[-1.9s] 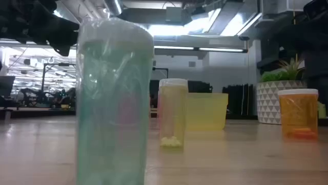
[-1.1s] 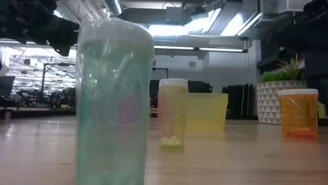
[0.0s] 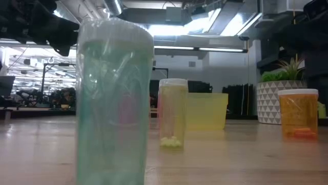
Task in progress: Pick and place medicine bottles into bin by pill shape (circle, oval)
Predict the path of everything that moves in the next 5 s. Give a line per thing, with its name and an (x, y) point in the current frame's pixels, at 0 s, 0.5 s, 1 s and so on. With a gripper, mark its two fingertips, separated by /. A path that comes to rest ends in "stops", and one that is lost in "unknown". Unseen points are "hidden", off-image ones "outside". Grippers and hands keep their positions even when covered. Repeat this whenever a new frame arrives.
robot's left gripper: (86, 36)/(79, 28) (86, 36)/(79, 28) (88, 21)/(81, 11) (89, 5)/outside (112, 4)/outside (138, 29)/(139, 24) (141, 35)/(142, 31) (143, 30)/(145, 24) (144, 25)/(147, 19) (143, 34)/(143, 28) (154, 58)/(151, 52)
robot's right gripper: (283, 27)/(272, 34) (282, 17)/(272, 24) (271, 13)/(264, 21) outside outside/(269, 0) (316, 30)/(312, 40) outside outside outside outside outside

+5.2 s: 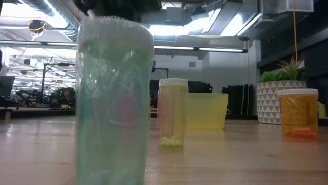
pink pill bottle: (166, 110) (166, 110) (166, 110) (166, 110) (166, 110) (165, 89) hidden hidden hidden hidden hidden
robot's left gripper: (152, 73)/(147, 67) (152, 102)/(146, 100) (169, 96)/(166, 93) (172, 99)/(170, 97) (176, 96)/(174, 94) (177, 83)/(176, 82) (142, 29)/(139, 26) (136, 82)/(135, 81) (132, 98)/(132, 98) (137, 99)/(137, 98) (146, 80)/(146, 78)

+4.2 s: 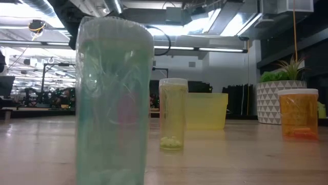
robot's left gripper: (135, 100)/(135, 100) (140, 95)/(141, 94) (151, 62)/(150, 59) (130, 33)/(118, 22) (87, 69)/(61, 61) (94, 91)/(68, 90) (102, 87)/(78, 85) (102, 90)/(76, 84) (99, 104)/(66, 103) (105, 101)/(73, 98) (113, 99)/(83, 93)

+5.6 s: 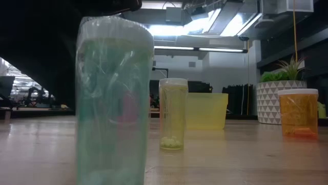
blue pill bottle: (98, 115) (99, 111) (99, 107) (99, 103) (113, 46) hidden hidden hidden hidden hidden hidden
robot's left gripper: (123, 112)/(97, 115) (128, 99)/(105, 99) (126, 93)/(104, 90) (121, 93)/(106, 91) (125, 29)/(117, 23) (128, 51)/(124, 49) (117, 84)/(114, 84) (117, 96)/(115, 96) (117, 99)/(114, 100) (127, 89)/(124, 88) (125, 63)/(124, 61)

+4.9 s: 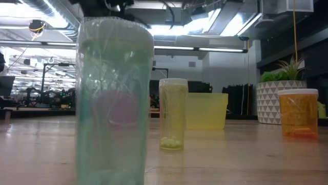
robot's left gripper: (123, 70)/(121, 68) (124, 44)/(121, 37) (99, 6)/outside outside (94, 34)/(68, 12) (99, 25)/outside (139, 95)/(128, 92) (176, 83)/(173, 77) (183, 88)/(183, 84) stops

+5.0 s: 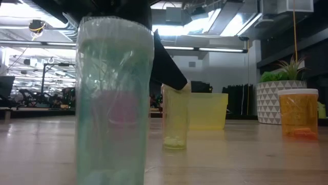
yellow pill bottle: (176, 114) (137, 65) (114, 35) hidden hidden hidden hidden hidden hidden hidden hidden
robot's left gripper: (184, 87)/(184, 84) (149, 22)/(146, 17) (124, 38)/(122, 37) (133, 80)/(132, 79) (138, 97)/(137, 97) (138, 96)/(138, 97) (153, 74)/(153, 73) (143, 15)/outside outside (102, 38)/(38, 6) (116, 97)/(48, 93)

